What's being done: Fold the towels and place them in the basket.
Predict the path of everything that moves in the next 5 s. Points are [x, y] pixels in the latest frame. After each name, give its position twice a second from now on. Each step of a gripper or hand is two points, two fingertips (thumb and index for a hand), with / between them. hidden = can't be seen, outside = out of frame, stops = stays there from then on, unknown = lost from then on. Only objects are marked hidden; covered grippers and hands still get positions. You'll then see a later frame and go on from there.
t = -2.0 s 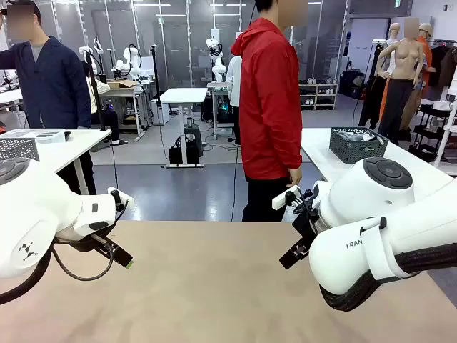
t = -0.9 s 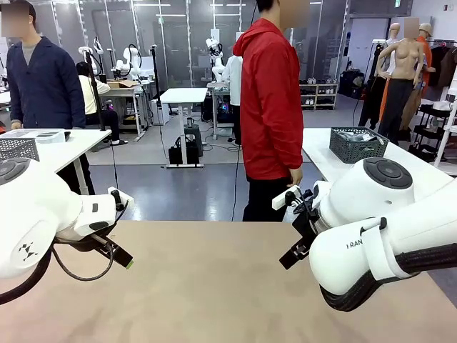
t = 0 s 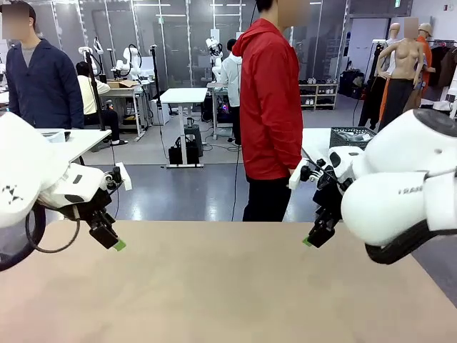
hand on the left: [298, 184]/[288, 186] [297, 184]/[288, 186] outside outside [297, 184]/[288, 186] [297, 184]/[287, 186] [296, 184]/[286, 186] [296, 183]/[286, 186] [293, 179]/[283, 182] [290, 175]/[280, 177] [295, 170]/[286, 173]
robot's left gripper: [121, 246]/[113, 222] [129, 250]/[131, 221] [126, 266]/[135, 235] [126, 266]/[135, 235] [127, 250]/[137, 220] [87, 160]/[108, 139] [59, 134]/[86, 122] [61, 137]/[87, 125] [65, 117]/[86, 110] [51, 103]/[69, 96] [45, 99]/[62, 91]
robot's right gripper: [319, 216]/[307, 243] [301, 231]/[299, 262] [291, 237]/[293, 269] [291, 237]/[293, 269] [295, 219]/[296, 250] [350, 139]/[359, 166] [378, 119]/[397, 138] [378, 123]/[397, 140] [387, 109]/[403, 122] [423, 81]/[443, 92] [438, 77]/outside

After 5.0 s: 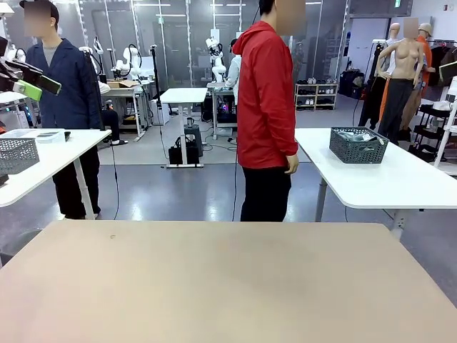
dark gray perforated basket: [358, 145] [358, 145] [358, 145] [353, 141] [345, 135] [351, 113] [355, 99] [359, 88] [360, 112] [382, 144] [419, 168]
light gray towel: [356, 139] [356, 139] [356, 139] hidden hidden hidden hidden [321, 121] hidden hidden hidden
blue-gray towel: [361, 140] [361, 140] [361, 140] hidden hidden hidden [337, 129] [340, 132] hidden hidden [343, 135]
hand on the left: [295, 170]/[286, 173] [319, 146]/[312, 153] [350, 140]/[352, 149] [360, 134]/[365, 144] [356, 125]/[359, 135] [361, 101]/[358, 112] [361, 93]/[363, 100] [364, 85]/[368, 91] [367, 104]/[372, 111] [346, 142]/[348, 149] [311, 180]/[306, 187]
hand on the right: outside outside outside outside outside outside [333, 89]/[338, 91] [335, 84]/[341, 88] [342, 98]/[349, 101] [364, 122]/[375, 124] [396, 144]/[412, 144]
robot's left gripper: [45, 99]/[62, 91] [39, 97]/[56, 90] [34, 98]/[51, 90] [34, 98]/[51, 91] [34, 98]/[51, 91] [33, 105]/[47, 94] [31, 109]/[44, 96] [31, 116]/[47, 103] [30, 120]/[48, 107] stops
robot's right gripper: [438, 77]/outside [437, 80]/outside [433, 82]/[455, 92] [433, 82]/[455, 92] [433, 82]/[455, 92] [430, 91]/[452, 104] [431, 101]/[455, 115] stops

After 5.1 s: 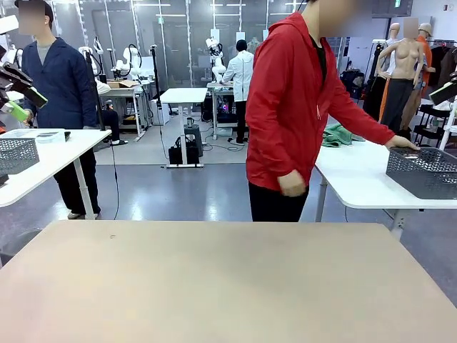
green towel with loop: [338, 132] [338, 132] [338, 132] [338, 132] [343, 119] [292, 155] [228, 196] [207, 219] [204, 242] [202, 262] [203, 273]
hand on the left: [304, 188]/[297, 194] [306, 187]/[297, 193] [308, 186]/[298, 191] [302, 189]/[289, 191] [315, 159]/[308, 166] [289, 145]/[287, 154] [218, 163]/[218, 170] [178, 174]/[177, 182] [164, 176]/[160, 186] [153, 182]/[147, 192] [160, 197]/[152, 206]
hand on the right: [402, 149]/[419, 149] [368, 139]/[381, 138] [335, 129]/[343, 127] [323, 129]/[328, 126] [339, 101]/[345, 97] [302, 120]/[306, 125] [260, 158]/[260, 166] [258, 174]/[257, 183] [271, 179]/[270, 192] [280, 185]/[280, 200] [276, 197]/[279, 208]
robot's right gripper: [430, 104]/[454, 117] [430, 104]/[454, 117] [430, 104]/[454, 117] [430, 104]/[454, 117] [430, 104]/[455, 118] [431, 110]/[456, 125] [431, 115]/outside stops

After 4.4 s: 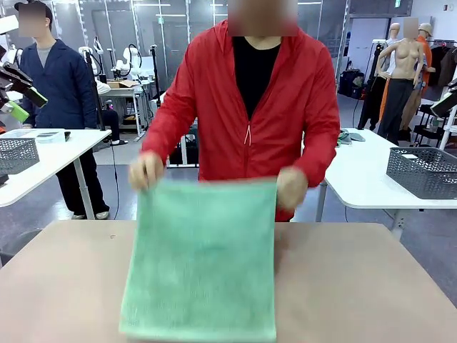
green towel with loop: [202, 260] [203, 270] [204, 281] stops
light gray towel: hidden hidden [302, 131] [302, 131] [302, 131] [302, 131] hidden hidden hidden hidden [309, 118]
hand on the left: [152, 179]/[146, 189] [159, 194]/[151, 203] [165, 209]/[157, 218] [185, 211]/[181, 219] [204, 220]/[200, 226] [230, 214]/[225, 219] [260, 191]/[255, 197] outside outside outside [317, 109]/[319, 114]
hand on the right: [281, 183]/[281, 199] [277, 195]/[280, 206] [273, 207]/[279, 214] [282, 187]/[289, 193] [289, 165]/[295, 170] [294, 144]/[300, 145] outside outside [296, 103]/[301, 99] [302, 97]/[307, 94] [311, 95]/[317, 92]
robot's left gripper: [30, 120]/[48, 106] [30, 120]/[48, 106] [30, 120]/[48, 106] [30, 120]/[48, 106] [31, 120]/[49, 106] [96, 148]/[116, 130] [99, 217]/[122, 193] [78, 252]/[99, 223] [81, 253]/[101, 224] [86, 276]/[105, 241] [96, 303]/[109, 264]
robot's right gripper: [432, 116]/outside [432, 116]/outside [432, 116]/outside [432, 116]/outside [431, 116]/outside [343, 128]/[360, 144] [293, 206]/[296, 233] [293, 237]/[297, 267] [292, 237]/[296, 267] [281, 252]/[286, 287] [276, 285]/[279, 326]

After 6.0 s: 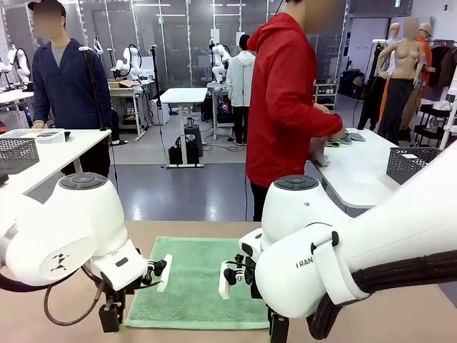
light gray towel: [318, 139] [342, 144] [354, 156] [344, 157] [339, 157] [339, 155] [340, 155] [341, 156] [342, 157] [342, 156] [342, 150]
hand on the left: [343, 131]/[341, 138] [370, 116]/[370, 126] [354, 150]/[352, 159] [329, 154]/[325, 159] [339, 144]/[335, 152] [361, 143]/[358, 151] [371, 148]/[367, 156] [368, 159]/[362, 167] [336, 164]/[330, 171] [328, 167]/[321, 174] [318, 177]/[311, 183]
hand on the right: [323, 112]/[329, 111] [343, 97]/[351, 96] outside outside outside outside outside outside [323, 142]/[328, 145] [326, 142]/[331, 144] [334, 134]/[341, 130]
robot's left gripper: [121, 331]/[131, 295] [122, 338]/[134, 302] outside/[136, 310] outside/[139, 313] [130, 339]/[141, 307] [131, 332]/[139, 308] [132, 324]/[138, 305] [133, 321]/[136, 312] [133, 320]/[134, 318] stops
robot's right gripper: [270, 311]/outside [271, 313]/outside [274, 316]/outside [273, 315]/outside [273, 321]/outside [270, 319]/outside [270, 317]/outside [270, 320]/outside [270, 327]/[270, 334] stops

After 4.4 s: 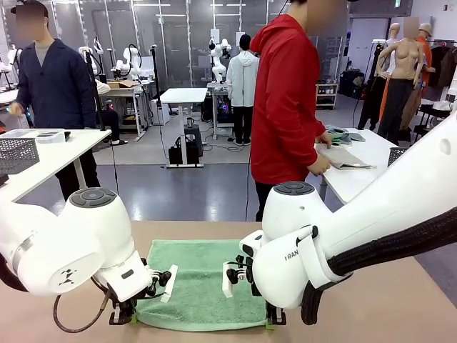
green towel with loop: [203, 286] [203, 287] [203, 285] [203, 275] [203, 270] [203, 269] [204, 265] [204, 262] stops
light gray towel: [342, 157] [341, 150] [344, 149] [346, 158] [346, 161] hidden hidden [369, 182] stops
hand on the left: [330, 164]/[324, 172] [318, 177]/[311, 183] outside outside outside [350, 156]/[347, 164] outside [369, 181]/[361, 186] outside outside outside
hand on the right: [325, 144]/[330, 148] [331, 134]/[337, 131] [348, 134]/[355, 129] [351, 151]/[361, 148] [348, 156]/[356, 155] outside outside outside outside outside outside
robot's left gripper: [133, 320]/[134, 318] [133, 320]/[134, 318] [137, 310]/[138, 308] [145, 278]/[145, 276] [139, 271]/[139, 270] [141, 271]/[141, 269] [155, 258]/[155, 257] [156, 245]/[156, 243] [151, 243]/[151, 242] [154, 245]/[154, 244] [152, 249]/[152, 245]
robot's right gripper: [269, 326]/[269, 330] [269, 329]/[269, 332] [266, 319]/[266, 321] [262, 286]/[263, 288] [265, 277]/[265, 279] [265, 274]/[265, 276] [261, 255]/[261, 256] [262, 246]/[262, 248] [261, 240]/[261, 242] stops

